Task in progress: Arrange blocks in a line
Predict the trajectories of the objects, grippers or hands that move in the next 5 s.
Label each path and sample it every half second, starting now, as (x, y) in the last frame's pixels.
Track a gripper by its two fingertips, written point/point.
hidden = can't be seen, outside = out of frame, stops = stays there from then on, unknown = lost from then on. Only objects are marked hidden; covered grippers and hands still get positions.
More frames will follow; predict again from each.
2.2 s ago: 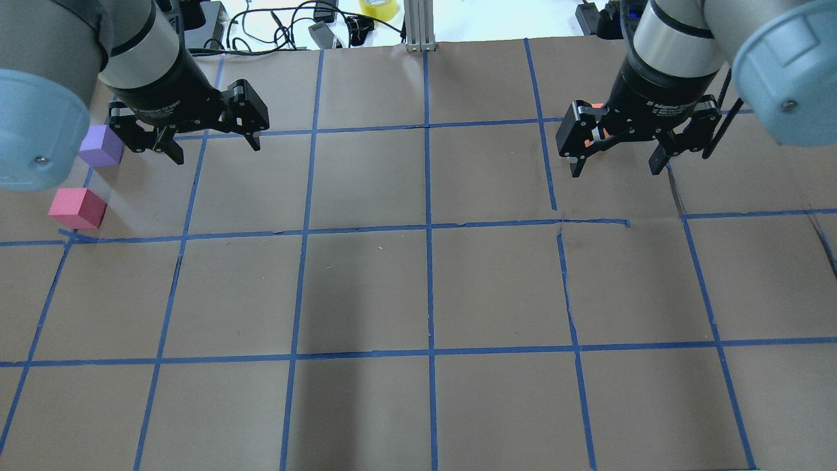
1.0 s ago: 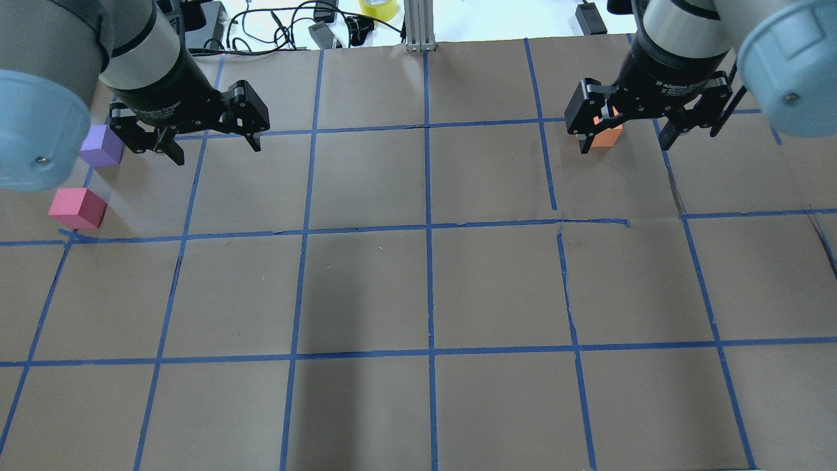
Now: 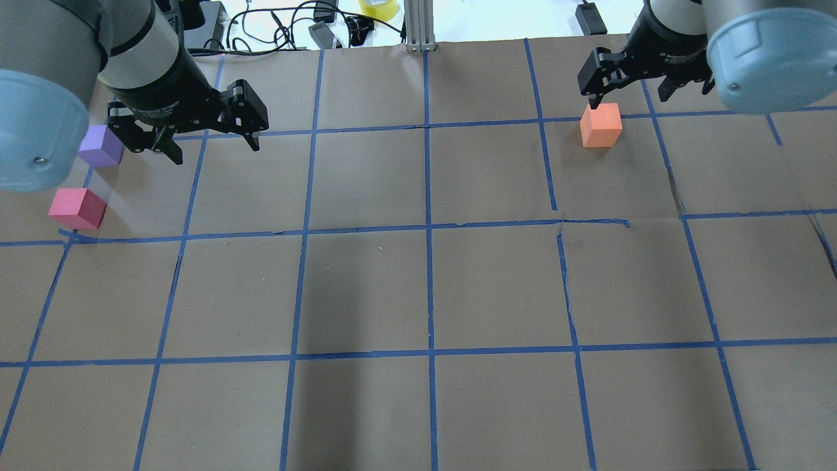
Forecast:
orange block: (602, 126) (602, 126) (602, 126) (602, 126) (600, 109) (598, 93) (582, 79) (512, 95) (441, 113) (379, 149) (364, 166)
robot's right gripper: (596, 102)/(661, 95) (613, 83)/(669, 80) (592, 98)/(639, 96) (590, 112)/(634, 111) (587, 121)/(628, 120) (586, 96)/(612, 96) (539, 71)/(567, 73) (463, 86)/(489, 91) (418, 111)/(443, 119) (371, 137)/(395, 146) (353, 147)/(386, 159)

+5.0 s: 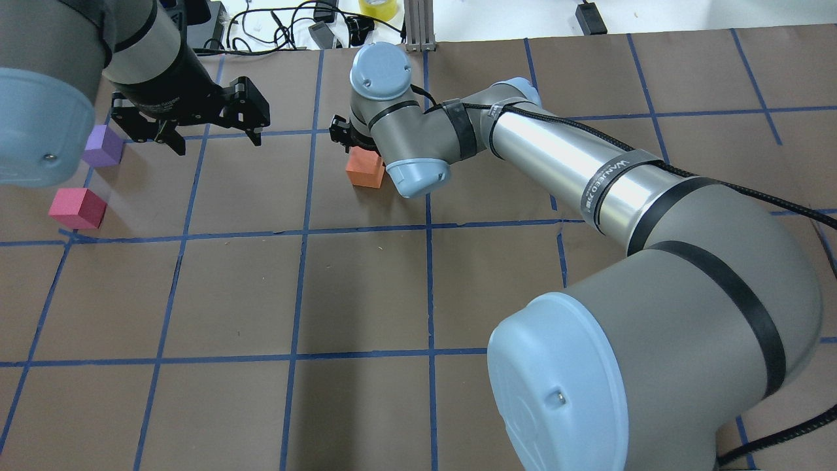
orange block: (365, 166) (356, 166) (356, 166) (356, 166) (356, 166) (356, 166) (356, 166) (356, 166) (345, 164) (309, 156) (274, 148)
robot's left gripper: (187, 149)/(256, 140) (187, 148)/(255, 138) (204, 144)/(268, 132) (244, 142)/(295, 119) (294, 156)/(334, 131) (326, 158)/(361, 132) (330, 167)/(363, 142) (332, 175)/(365, 150) (333, 174)/(365, 151) (336, 163)/(359, 149) (281, 142)/(305, 138)
robot's right gripper: (355, 148)/(384, 159) (348, 132)/(390, 148) (390, 92)/(438, 108) (478, 77)/(535, 84) (537, 100)/(601, 101) (551, 131)/(617, 127) (556, 134)/(622, 129) (554, 120)/(620, 115) (559, 108)/(628, 103) stops

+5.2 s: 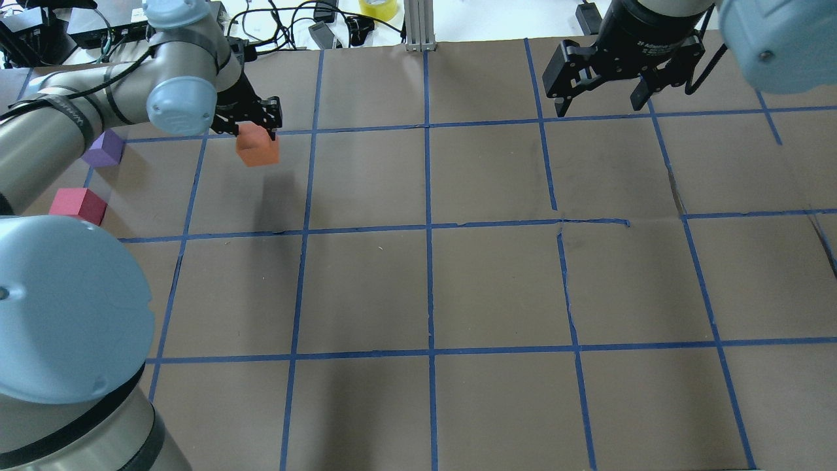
orange block: (258, 144) (164, 151) (83, 159) (68, 155) (70, 157) (78, 163) (85, 168) (89, 173) stops
robot's left gripper: (245, 139)/(270, 136) (146, 145)/(172, 145) (70, 152)/(96, 152) (58, 147)/(84, 148) (63, 151)/(88, 152) (68, 155)/(92, 156) (76, 162)/(100, 163) (81, 165)/(104, 166) stops

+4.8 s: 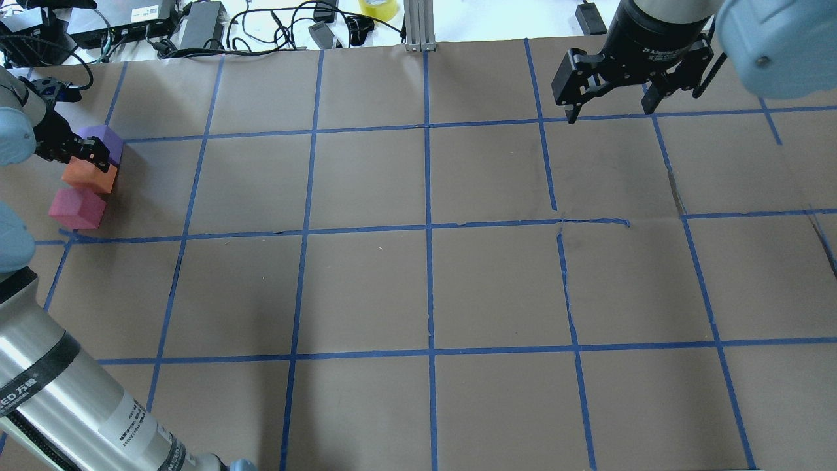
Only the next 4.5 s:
robot's left gripper: (81, 167)/(104, 167) (80, 167)/(104, 168) (83, 170)/(107, 171) (63, 162)/(104, 164) (21, 134)/(69, 136) outside/(6, 123) outside/(49, 136) (117, 132)/(185, 128) (200, 135)/(269, 136) (203, 123)/(271, 121)
robot's right gripper: (573, 116)/(643, 109) (580, 116)/(651, 107) (587, 117)/(659, 106) (589, 116)/(661, 105) (589, 116)/(661, 104) (573, 139)/(641, 126) stops

